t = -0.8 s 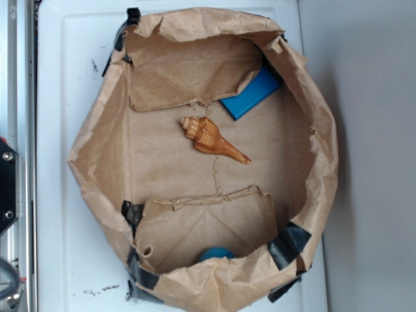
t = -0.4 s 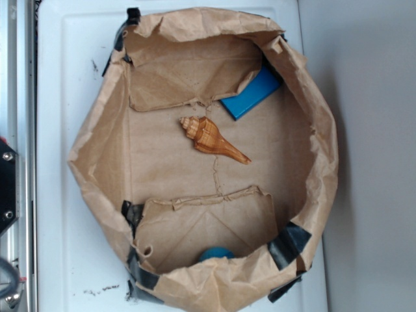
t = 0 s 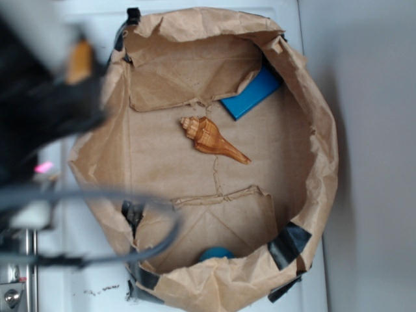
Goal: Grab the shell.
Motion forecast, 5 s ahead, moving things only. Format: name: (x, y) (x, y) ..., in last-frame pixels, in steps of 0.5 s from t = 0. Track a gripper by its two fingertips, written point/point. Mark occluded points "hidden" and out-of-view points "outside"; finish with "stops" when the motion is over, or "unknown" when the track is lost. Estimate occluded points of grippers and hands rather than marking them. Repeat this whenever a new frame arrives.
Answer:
black robot gripper: outside outside (179, 95)/(227, 109) (190, 120)/(235, 137) (203, 129)/(240, 147) (207, 132)/(244, 151) (208, 133)/(244, 151) (214, 145)/(250, 164) (220, 158)/(255, 177) (218, 158)/(253, 178) (211, 151)/(246, 170)

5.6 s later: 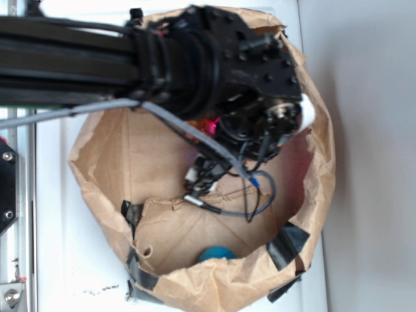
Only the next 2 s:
black robot gripper: (203, 142)/(238, 161) (191, 135)/(227, 155) (188, 133)/(221, 151) (193, 134)/(220, 148) (193, 136)/(216, 148)

